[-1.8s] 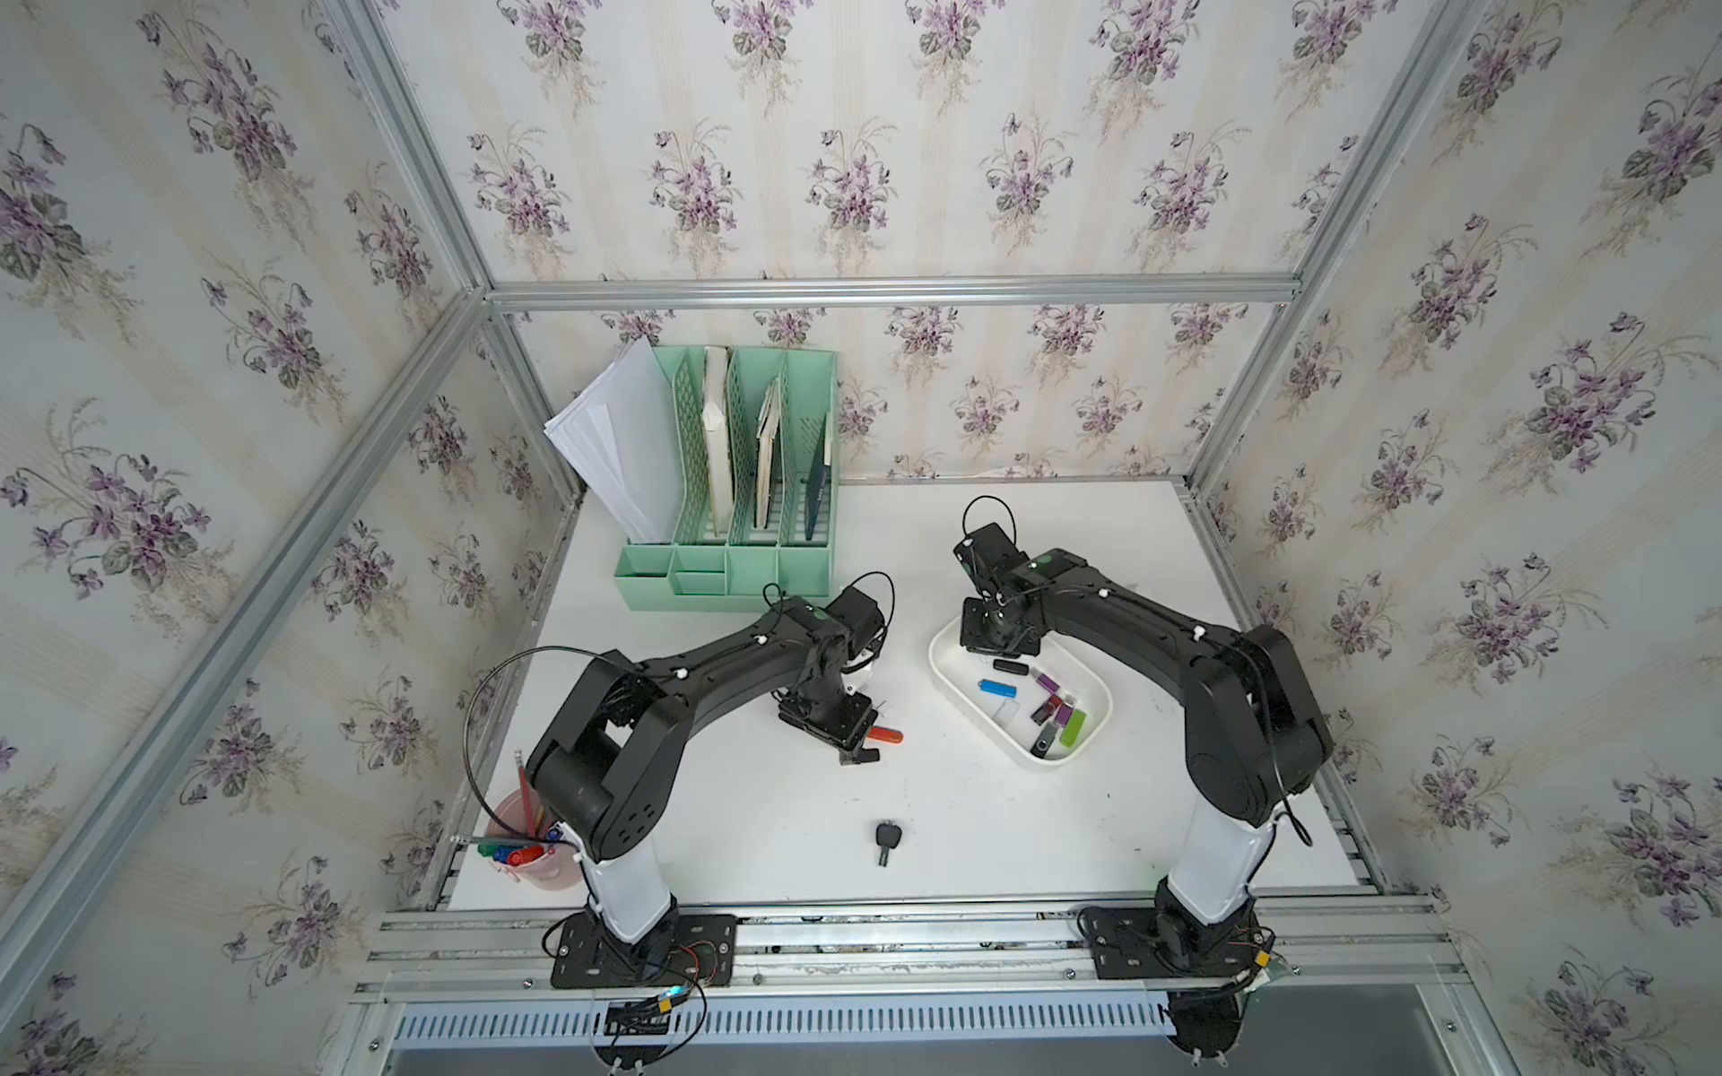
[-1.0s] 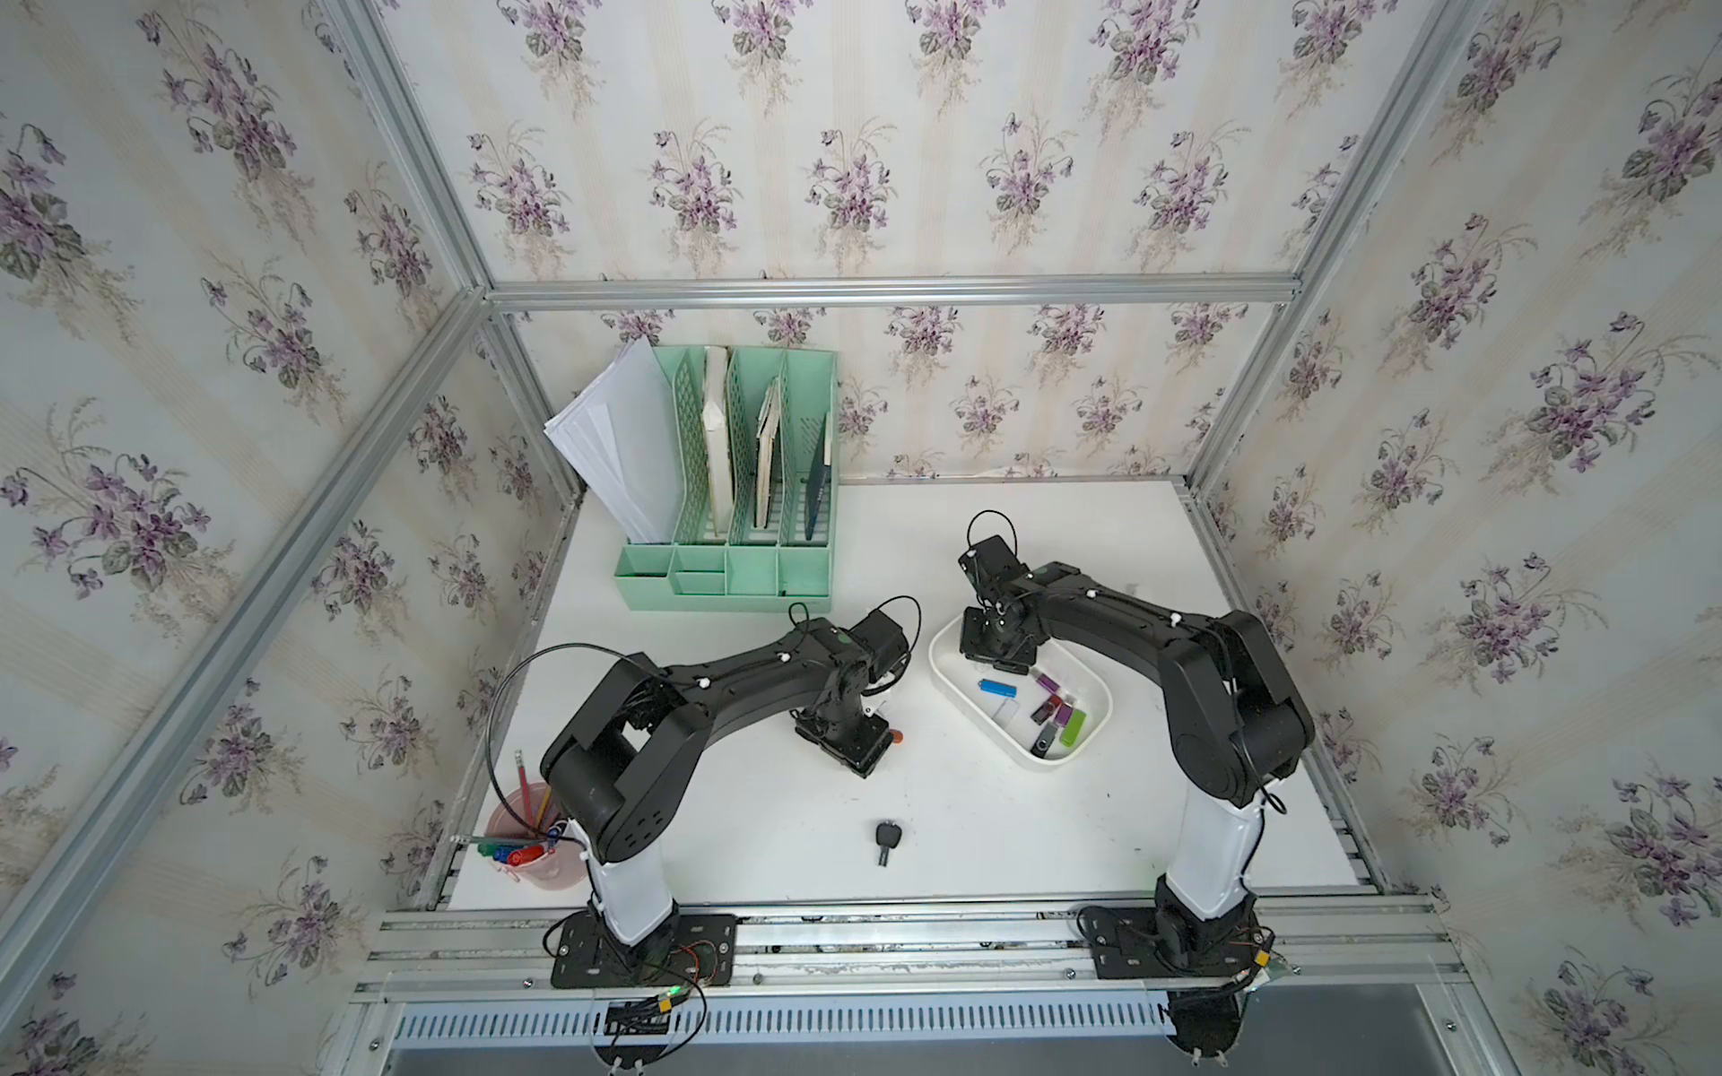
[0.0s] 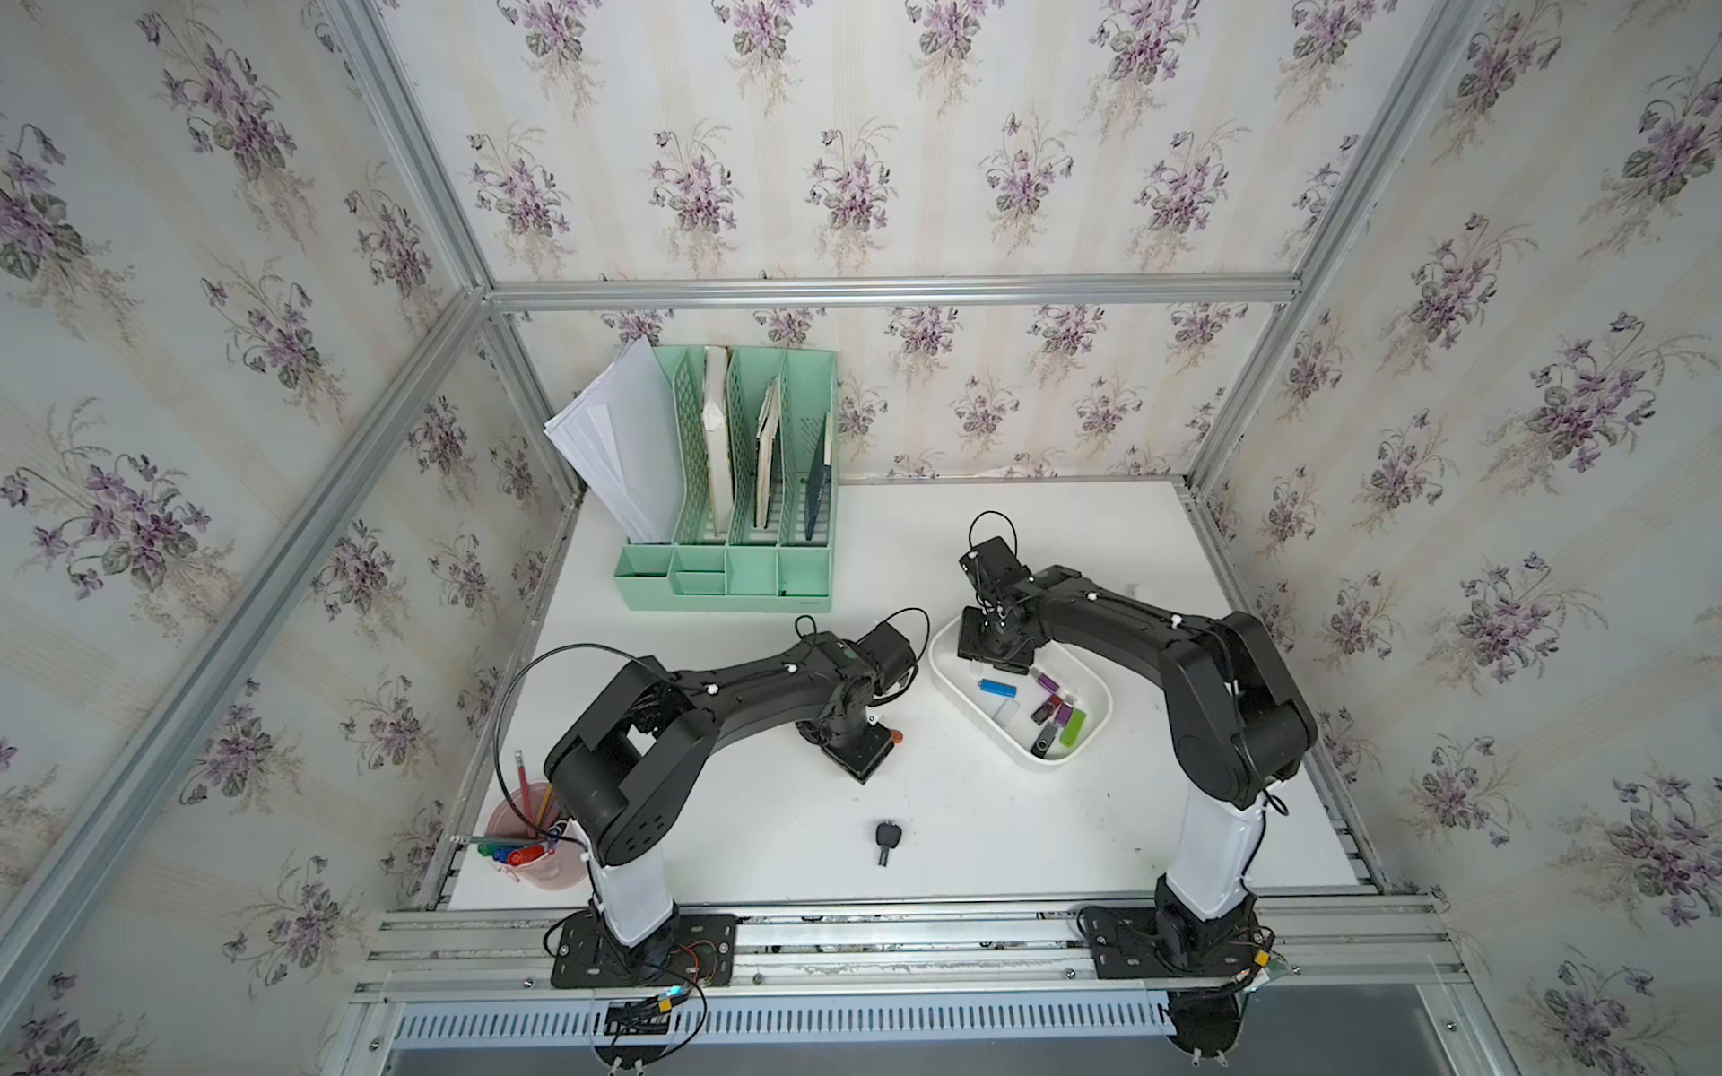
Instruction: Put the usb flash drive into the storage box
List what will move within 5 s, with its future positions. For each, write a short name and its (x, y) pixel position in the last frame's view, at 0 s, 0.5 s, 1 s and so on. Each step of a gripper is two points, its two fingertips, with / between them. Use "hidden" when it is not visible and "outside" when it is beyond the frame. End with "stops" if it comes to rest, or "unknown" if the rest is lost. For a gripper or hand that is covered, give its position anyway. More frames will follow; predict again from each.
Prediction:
robot's right gripper: (964, 649)/(995, 655) (978, 618)/(1011, 626) (988, 624)/(1021, 631) (1009, 625)/(1045, 635) (1084, 614)/(1138, 638) (1101, 652)/(1159, 680) (1088, 671)/(1148, 699) (1086, 674)/(1147, 702) (1085, 675)/(1147, 702) (1083, 684)/(1146, 711) (1073, 696)/(1137, 721)

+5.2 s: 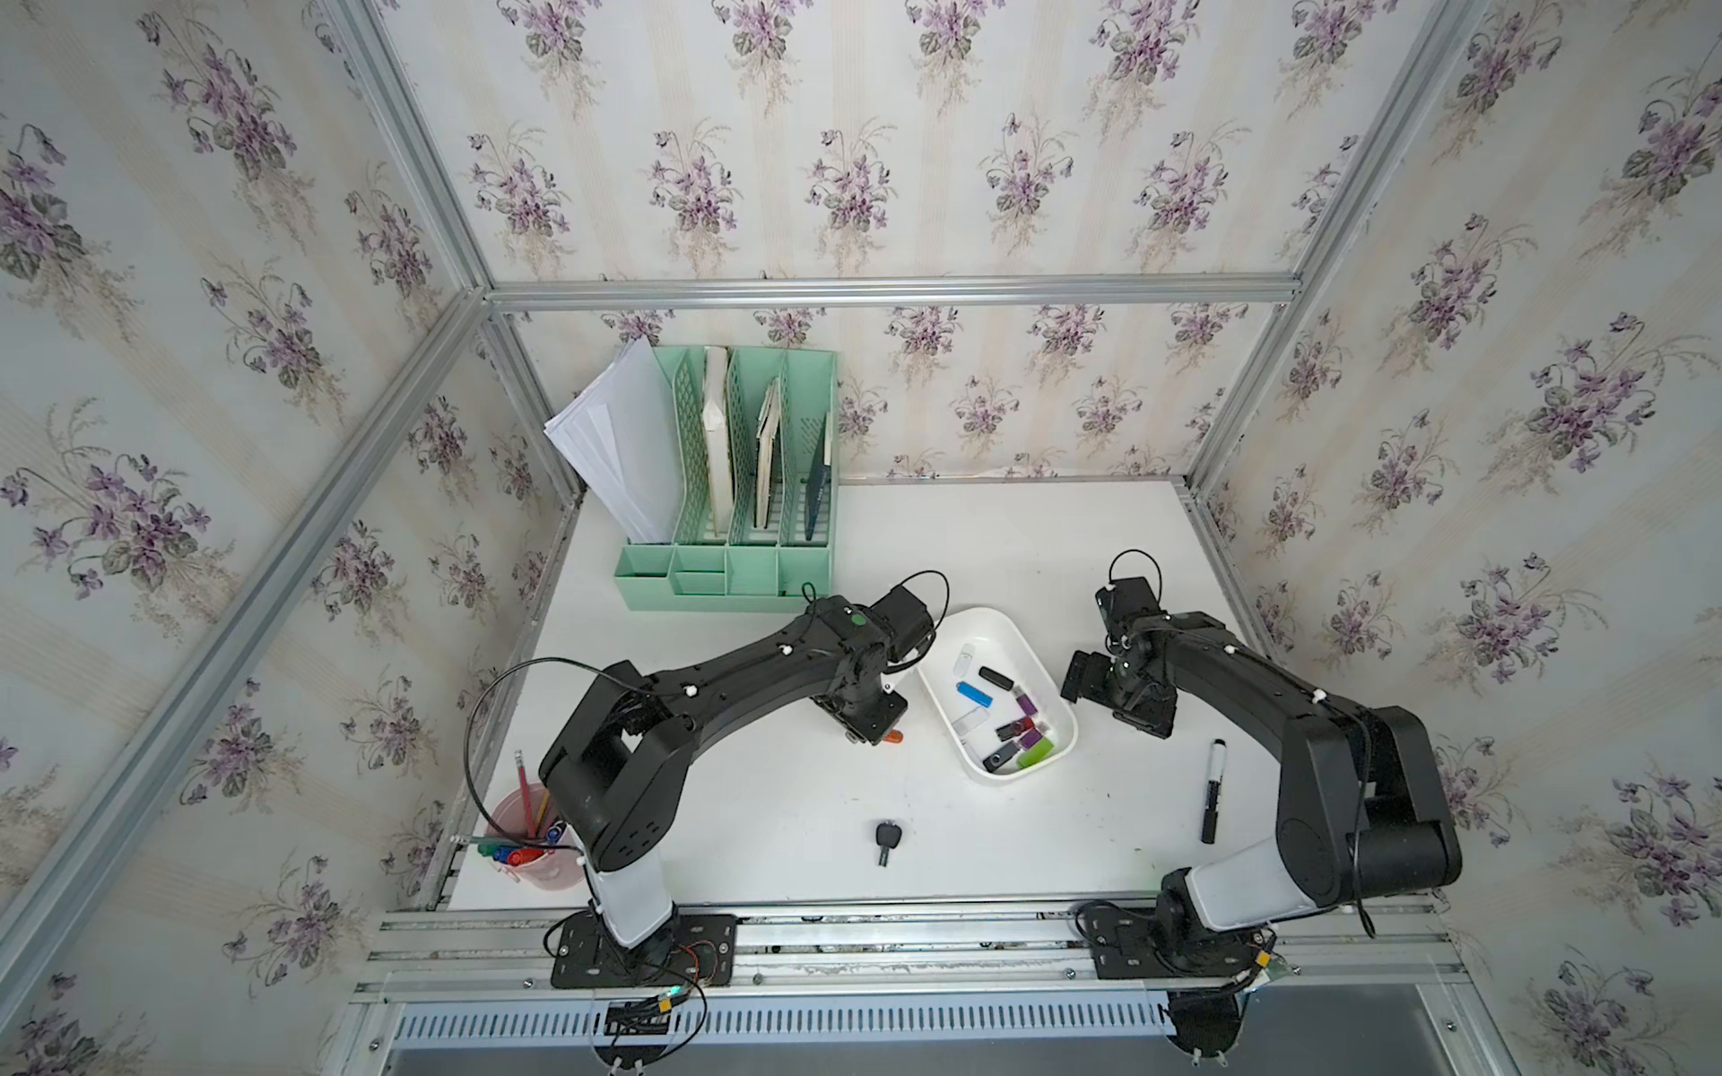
black usb flash drive: (858, 729) (897, 689) (923, 667) (929, 671) (930, 670) (928, 670) (928, 671) (928, 672) (940, 669) (955, 664) (963, 664)
robot's left gripper: (859, 719)/(872, 730) (901, 664)/(913, 674) (931, 655)/(944, 665) (937, 666)/(949, 676) (932, 656)/(944, 666) (928, 658)/(940, 668) (921, 661)/(939, 679) (858, 622)/(902, 648) (829, 685)/(876, 694) (884, 673)/(931, 683) (851, 687)/(898, 697)

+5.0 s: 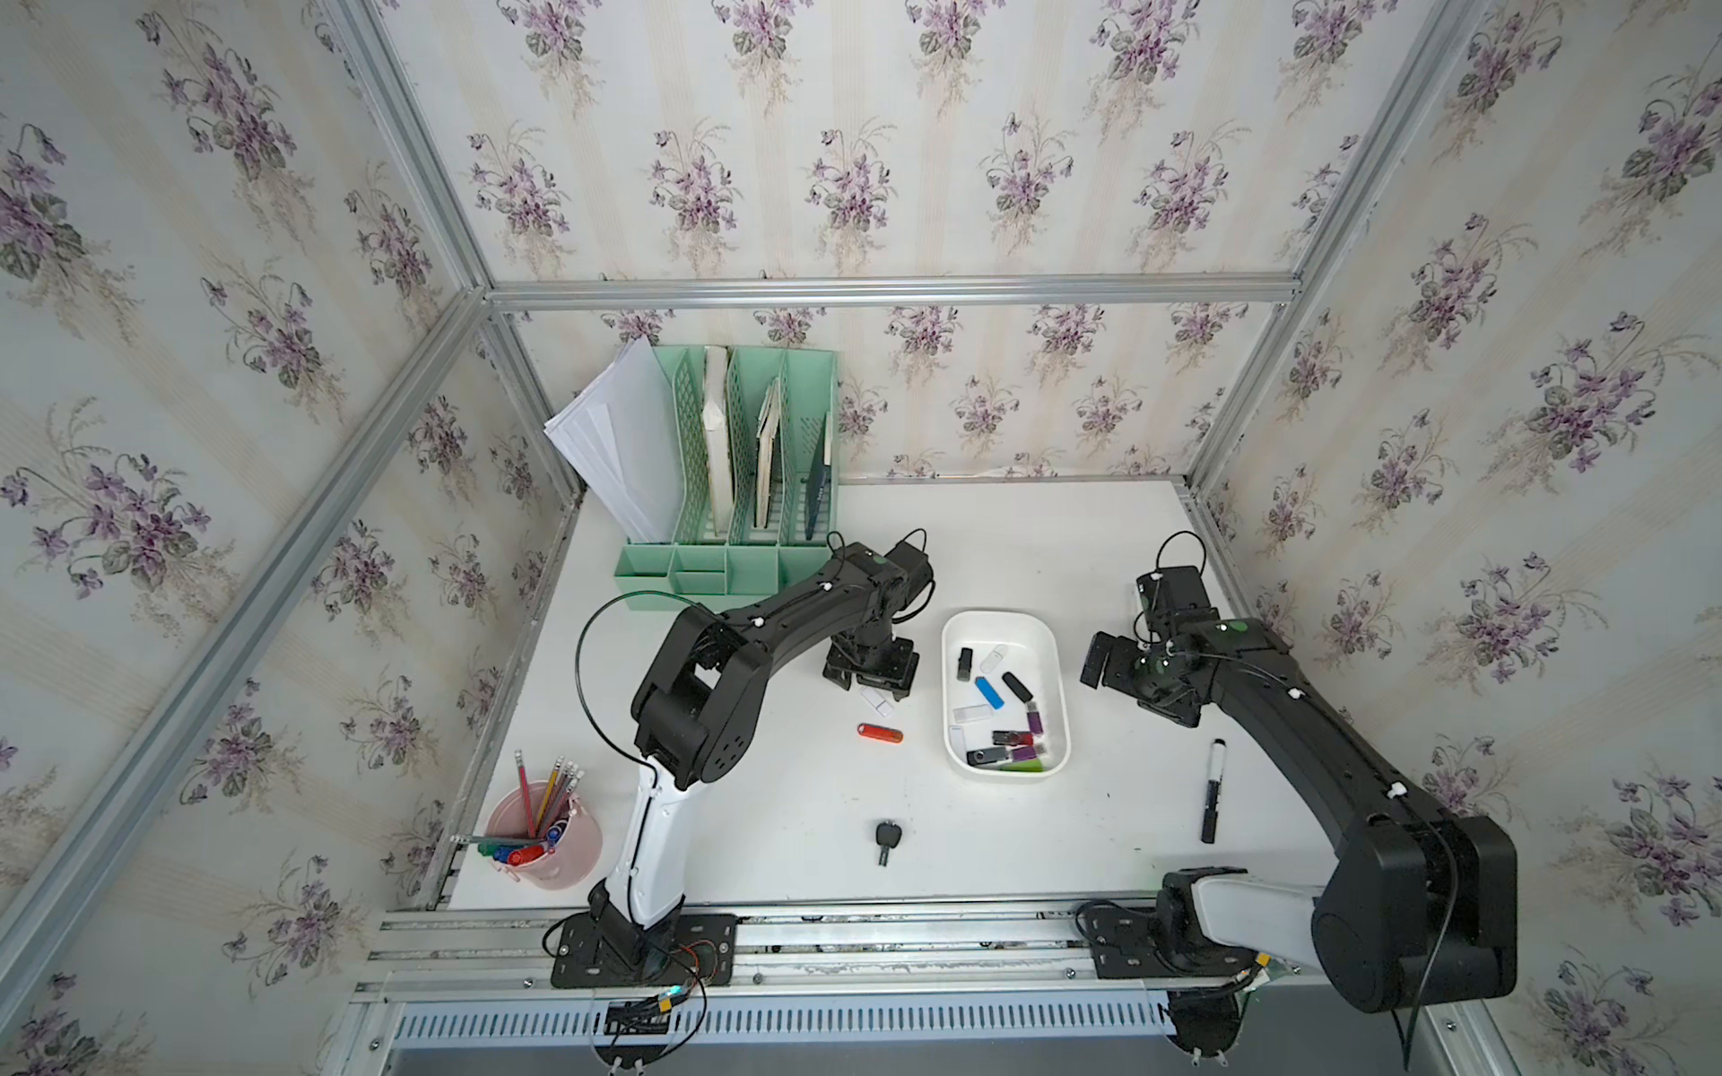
white storage box: (1004, 694) (1004, 694) (1004, 694) (1004, 694) (1004, 694) (998, 693) (973, 691) stops
white usb flash drive: (872, 697) (872, 697) (871, 697) (869, 697) (869, 697) (862, 669) (868, 642) (896, 644) (947, 664) (963, 667) (979, 669)
robot's left gripper: (851, 687)/(898, 697) (844, 696)/(892, 708) (850, 696)/(892, 705) (860, 698)/(883, 703) (864, 698)/(878, 702) (861, 668)/(876, 671) (866, 640)/(881, 643) (906, 647)/(921, 651) (958, 664)/(973, 668) (984, 672)/(1000, 674) (1000, 671)/(1016, 672)
robot's right gripper: (1087, 673)/(1155, 702) (1087, 668)/(1155, 696) (1088, 668)/(1156, 696) (1088, 672)/(1156, 699) (1085, 688)/(1153, 715) (1081, 709)/(1149, 733) (1033, 723)/(1100, 740) (1071, 677)/(1137, 706) (1089, 672)/(1157, 702) stops

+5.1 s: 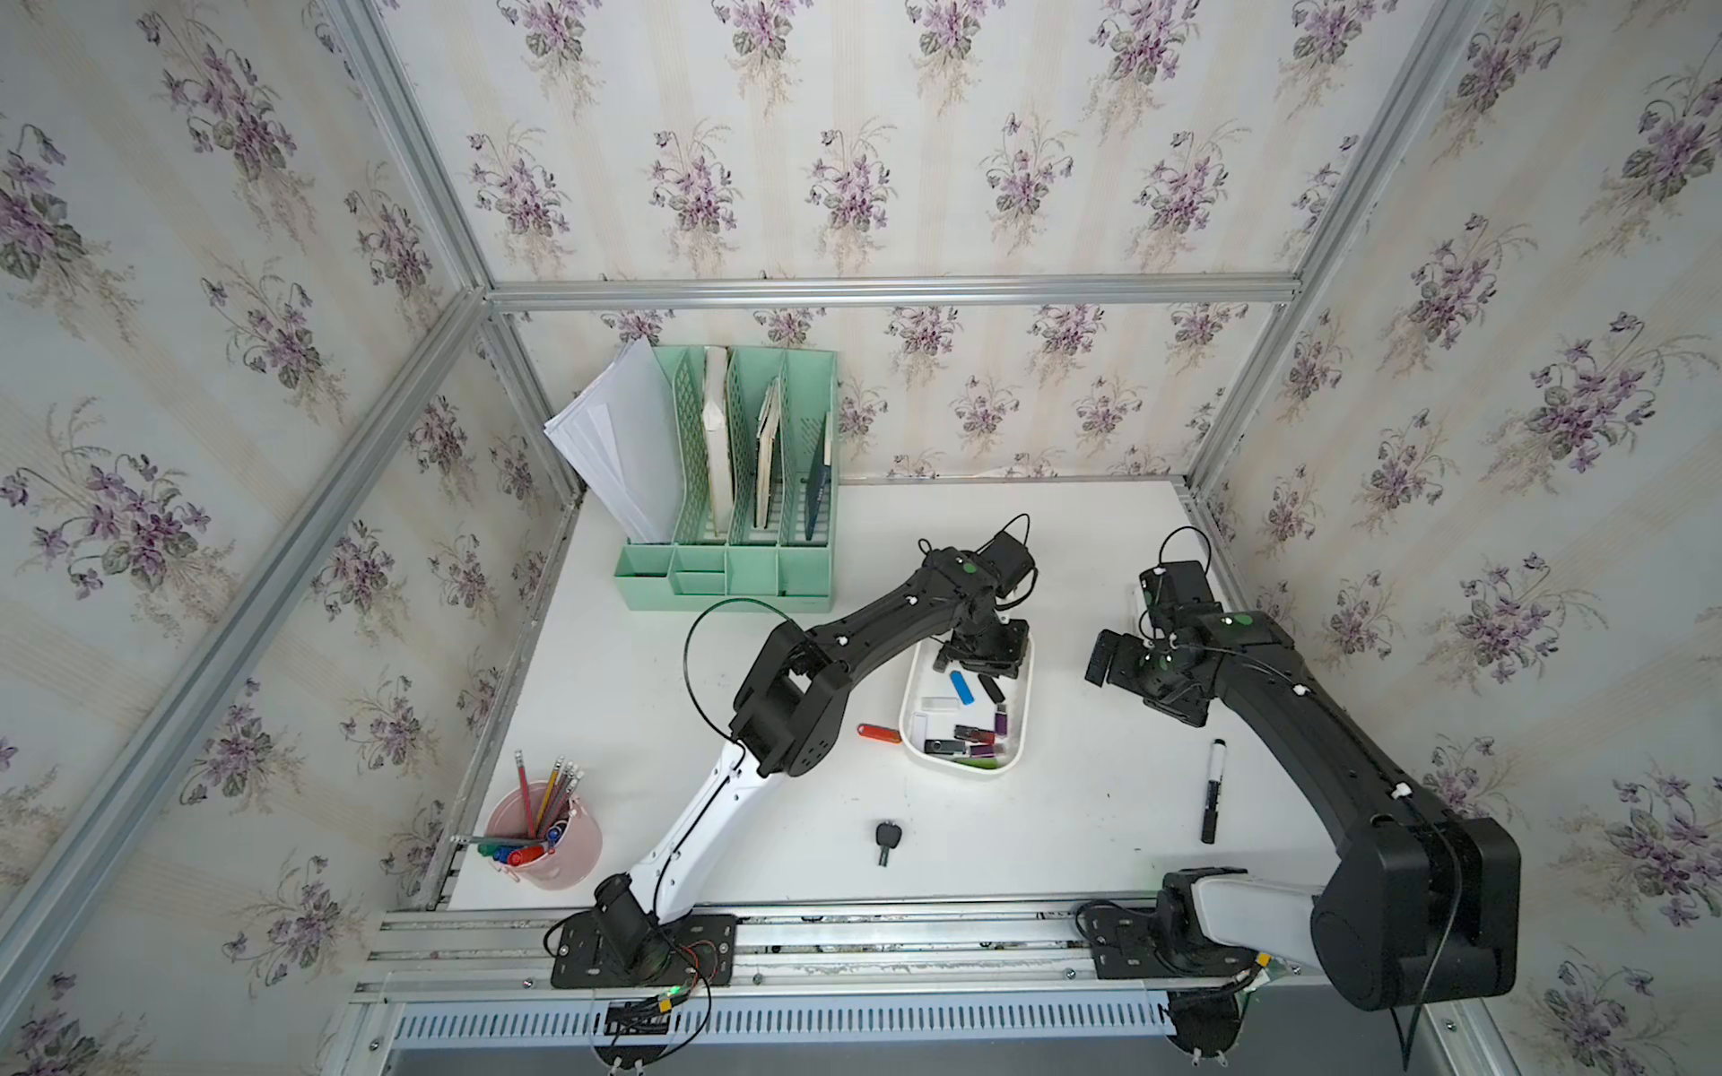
robot's left gripper: (1003, 673)/(1018, 674) (1003, 670)/(1027, 672) (861, 667)/(908, 671) (820, 702)/(868, 721) (854, 718)/(899, 741) (844, 723)/(886, 751) (844, 718)/(888, 747) (846, 703)/(889, 726) (845, 720)/(876, 736) (853, 716)/(887, 732) (860, 721)/(880, 731)
robot's right gripper: (1094, 673)/(1163, 703) (1097, 671)/(1166, 700) (1093, 677)/(1162, 707) (1094, 674)/(1163, 704) (1094, 675)/(1163, 705) (1094, 675)/(1164, 705) (1095, 677)/(1165, 706) (1096, 678)/(1166, 707) (1093, 683)/(1162, 712) (1066, 710)/(1133, 734) (1049, 716)/(1115, 738)

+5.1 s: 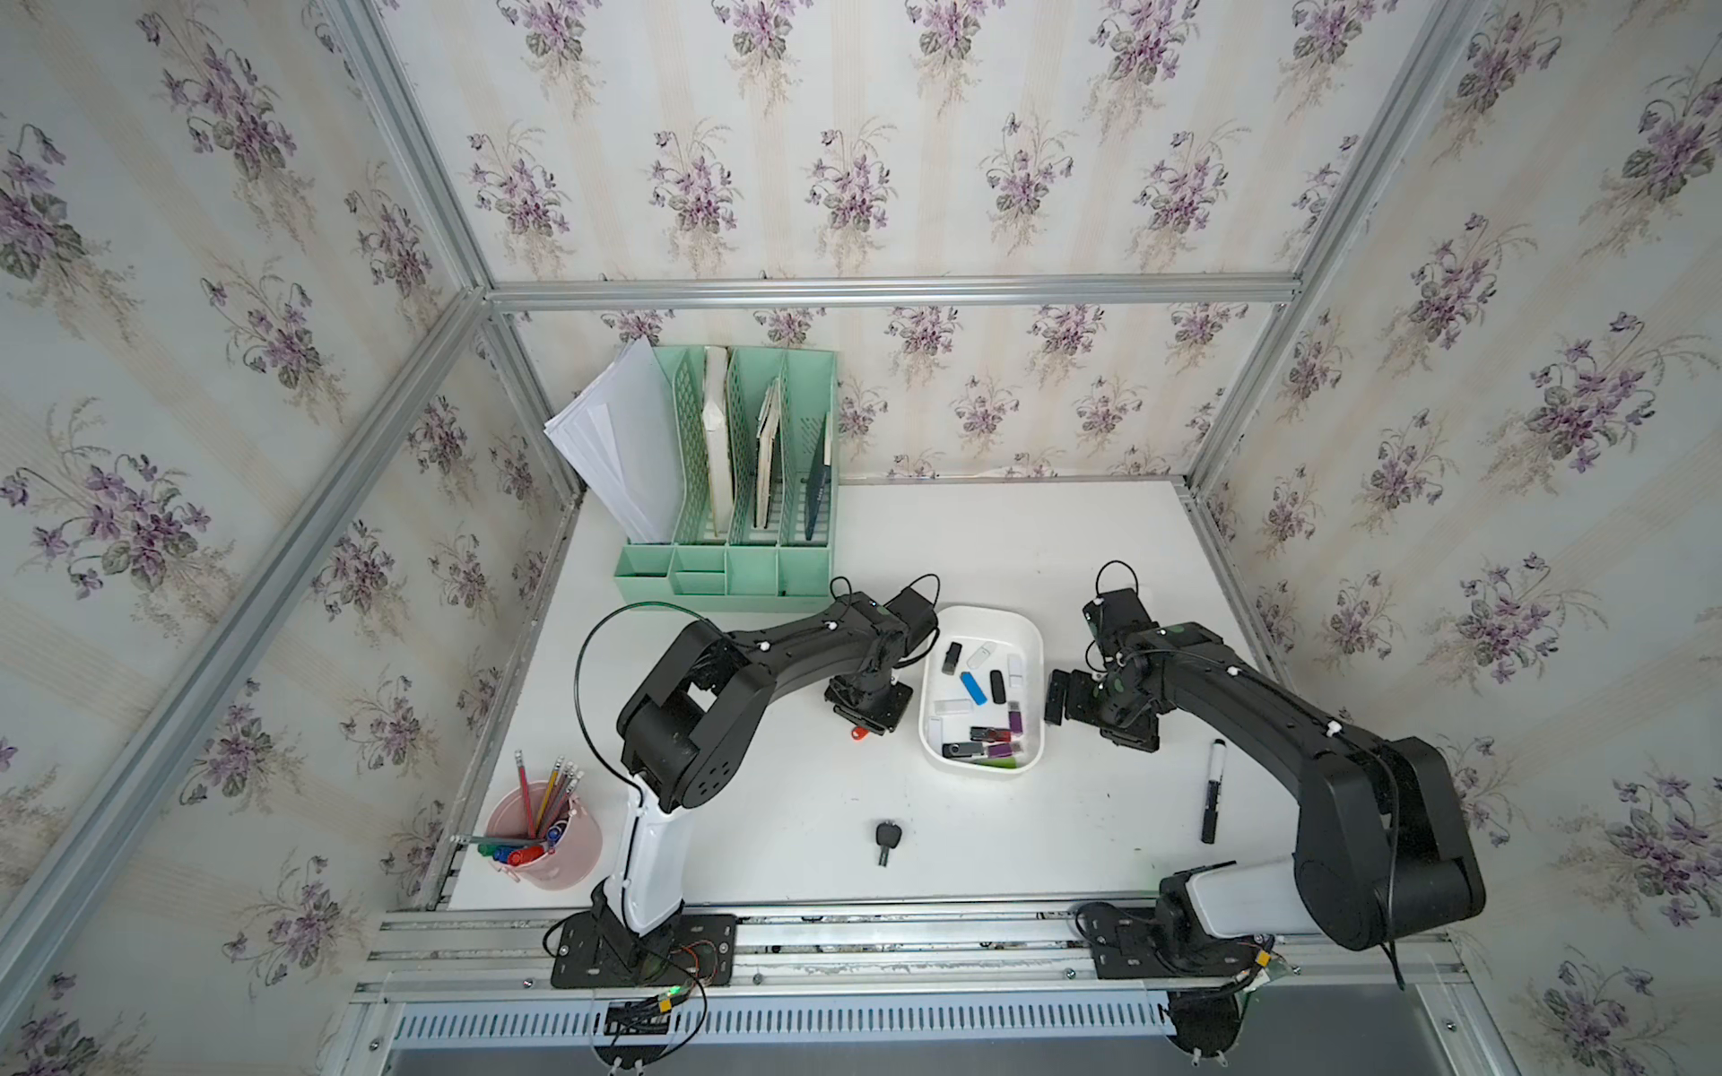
white storage box: (982, 691) (982, 691) (950, 685) (927, 679) stops
black usb flash drive: (952, 656) (952, 656) (933, 650) (915, 644) stops
white usb flash drive: (995, 659) (995, 659) (974, 657) (956, 652) stops
orange usb flash drive: (869, 726) (865, 724) (849, 706) (851, 681) (845, 686) (814, 684) (807, 683) (807, 683) (807, 683) (804, 687) (811, 653)
robot's left gripper: (860, 722)/(878, 731) (856, 724)/(870, 731) (840, 703)/(855, 709) (843, 668)/(859, 673) (849, 654)/(864, 659) (818, 657)/(862, 671) (785, 674)/(828, 684) (789, 672)/(826, 686) (799, 681)/(818, 688) (800, 683)/(812, 688) (798, 650)/(810, 654)
robot's right gripper: (1047, 718)/(1113, 739) (1049, 718)/(1115, 739) (1016, 735)/(1083, 747) (975, 734)/(1041, 741) (997, 726)/(1064, 736) (1003, 719)/(1070, 730) (1009, 719)/(1077, 731) (1013, 716)/(1081, 729) (1015, 718)/(1083, 731) (1015, 720)/(1082, 732) (1034, 688)/(1099, 707)

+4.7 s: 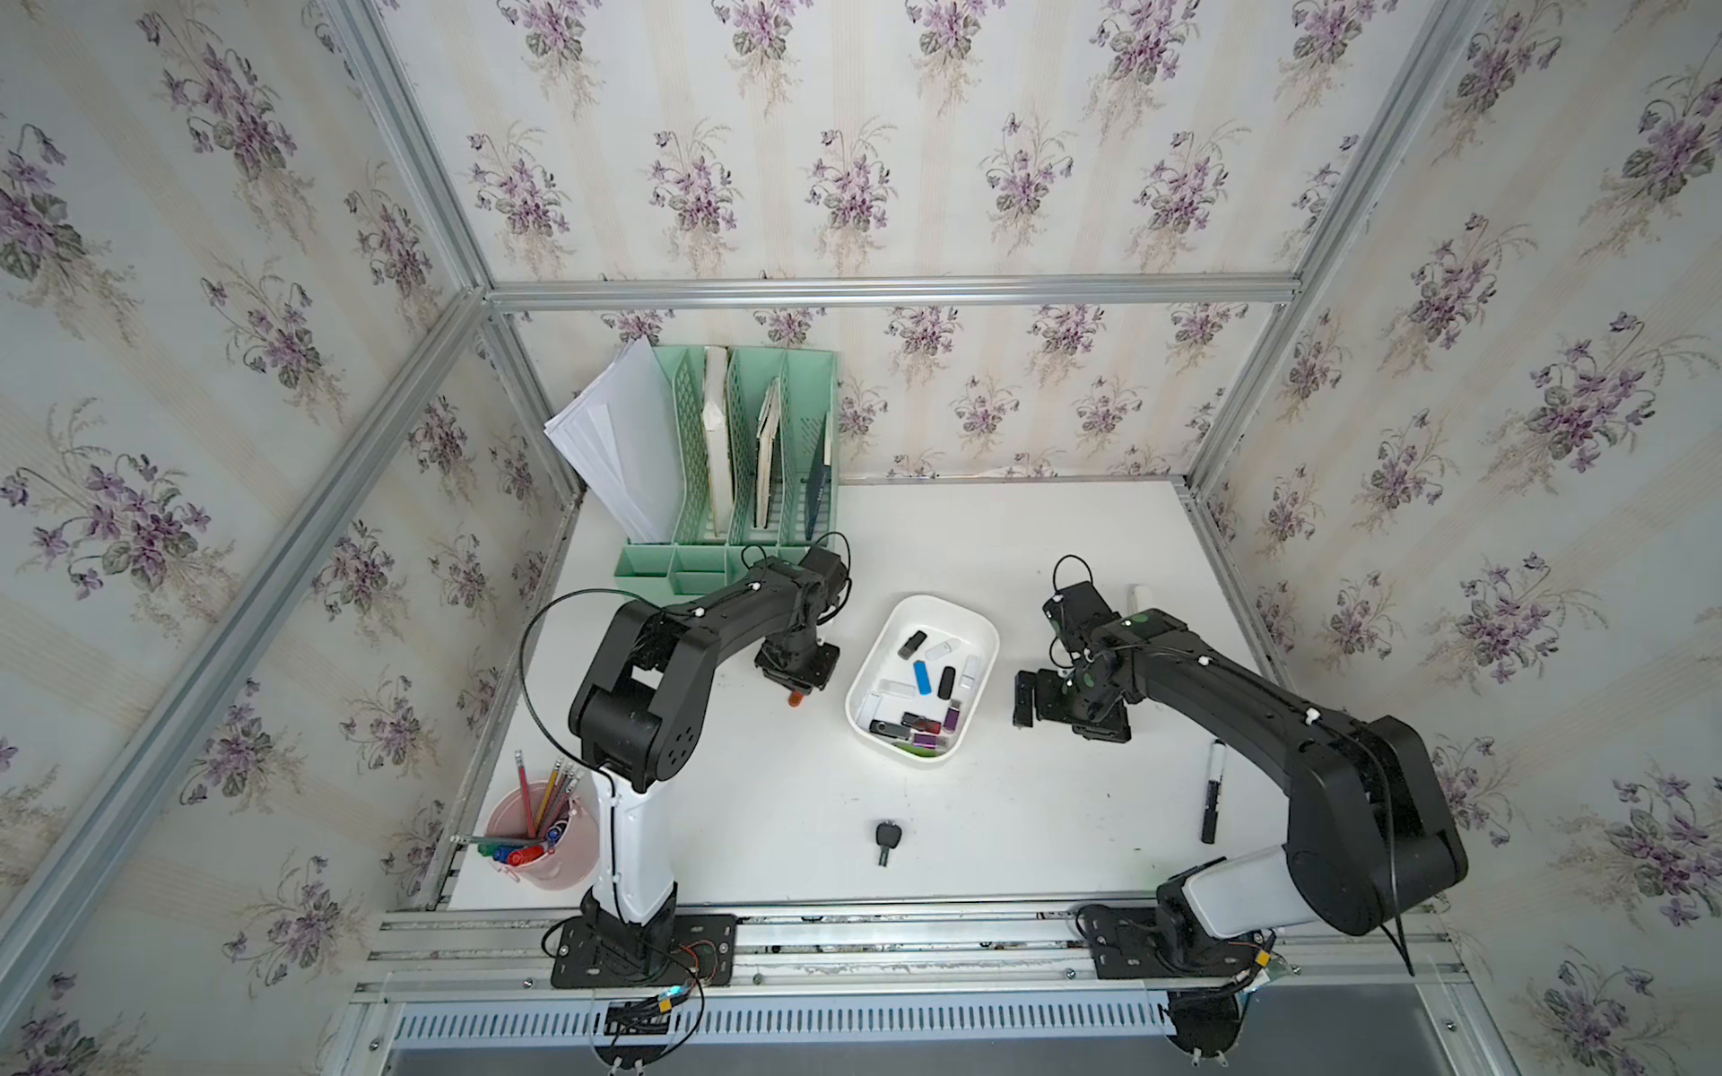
white storage box: (923, 678) (923, 678) (918, 685) (909, 697) (893, 726) stops
black usb flash drive: (912, 643) (912, 643) (909, 646) (903, 654) (896, 675) hidden hidden hidden hidden hidden hidden
white usb flash drive: (952, 651) (952, 651) (950, 655) (944, 664) (934, 691) (934, 691) hidden hidden hidden hidden hidden
orange usb flash drive: (802, 689) (815, 635) (841, 638) (865, 640) (871, 674) (882, 701) (897, 714) (903, 720) stops
robot's left gripper: (796, 687)/(807, 691) (813, 629)/(825, 633) (855, 619)/(868, 625) (860, 636)/(873, 641) (864, 671)/(877, 678) (878, 698)/(891, 704) (895, 713)/(908, 719) stops
robot's right gripper: (1017, 720)/(1084, 733) (1032, 671)/(1097, 689) (1021, 606)/(1080, 623) (964, 627)/(1019, 637) (970, 653)/(1028, 664) (1022, 638)/(1083, 657) (1029, 649)/(1091, 668) (1037, 655)/(1099, 675) stops

